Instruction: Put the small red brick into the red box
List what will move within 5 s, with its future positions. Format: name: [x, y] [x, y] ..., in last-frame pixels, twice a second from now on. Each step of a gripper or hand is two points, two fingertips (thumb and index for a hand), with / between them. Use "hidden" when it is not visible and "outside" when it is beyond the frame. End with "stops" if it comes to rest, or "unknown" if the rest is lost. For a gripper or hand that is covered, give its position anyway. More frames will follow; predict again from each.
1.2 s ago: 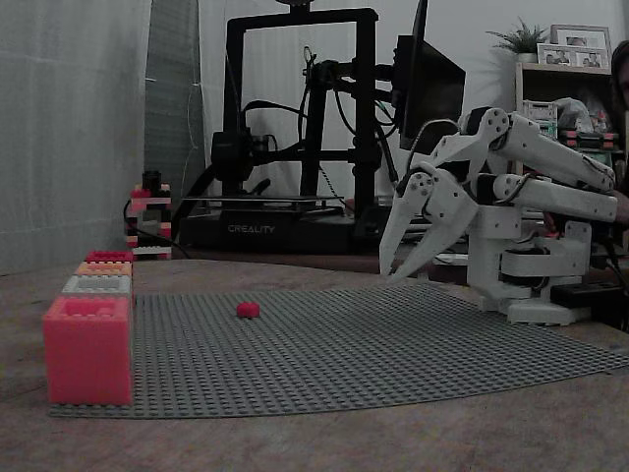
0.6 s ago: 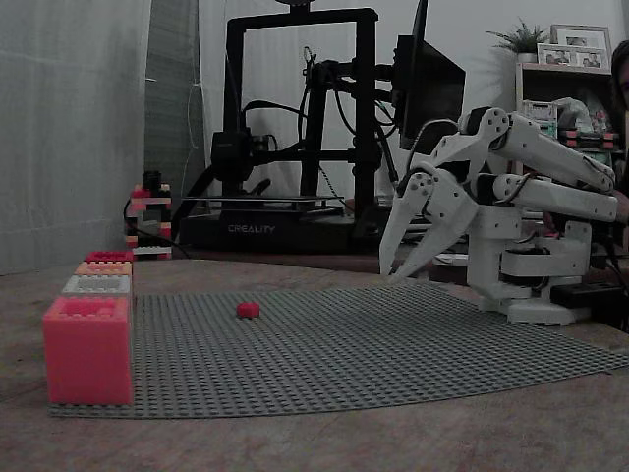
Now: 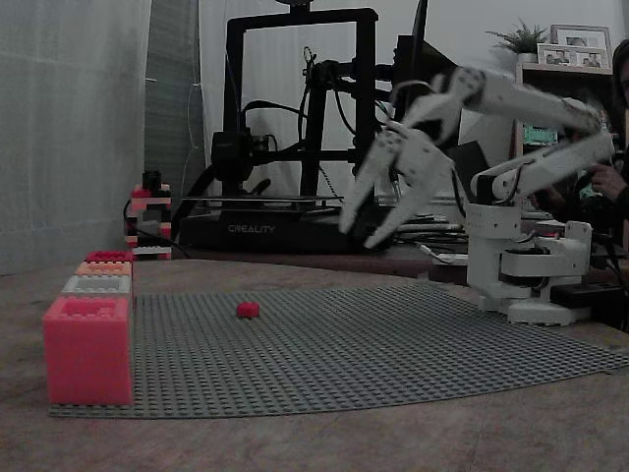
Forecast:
small red brick: [248, 310] [248, 310] [248, 310] [247, 310] [246, 310] [244, 307] [169, 242] [104, 212] [115, 229] hidden hidden
human hand on the right: [594, 176]/[588, 169] [577, 145]/[567, 150] [571, 145]/[561, 152] [571, 146]/[560, 153] [571, 146]/[560, 153] [570, 146]/[560, 153] [558, 149]/[551, 157] [548, 155]/[544, 164] [548, 155]/[544, 164] [548, 155]/[544, 164] [563, 150]/[556, 159]
human hand on the left: [541, 189]/[533, 200] [521, 196]/[512, 202] [518, 197]/[511, 203] [519, 199]/[511, 205] [519, 198]/[511, 204] [518, 198]/[511, 204] outside outside outside outside outside
gripper: [359, 243]/[342, 233] [289, 284]/[263, 277] [253, 313]/[229, 307] [253, 320]/[232, 315] [253, 319]/[232, 314] [251, 315]/[240, 313] [151, 226]/[143, 220] [98, 222]/[93, 214] [116, 239]/[111, 232] [116, 245]/[108, 235] [120, 242]/[119, 240]

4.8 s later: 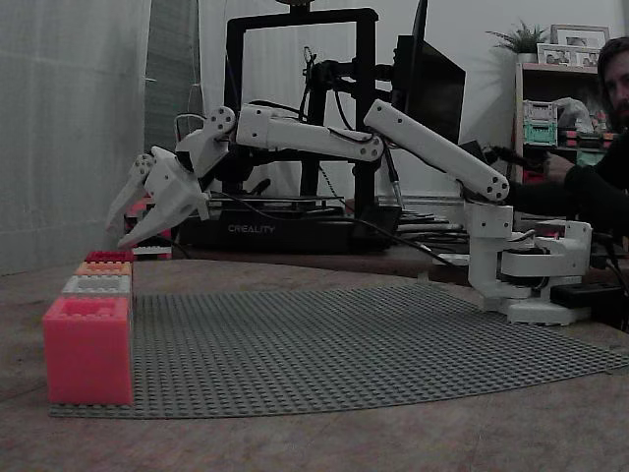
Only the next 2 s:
human hand on the right: [547, 154]/[544, 164] [587, 145]/[576, 151] [604, 184]/[598, 178] [610, 192]/[606, 186] outside
human hand on the left: outside [522, 167]/[514, 176] outside outside [555, 219]/[544, 229]
gripper: [115, 247]/[106, 235] [160, 189]/[160, 189] [360, 274]/[360, 274] [393, 281]/[393, 281] [394, 281]/[394, 281]

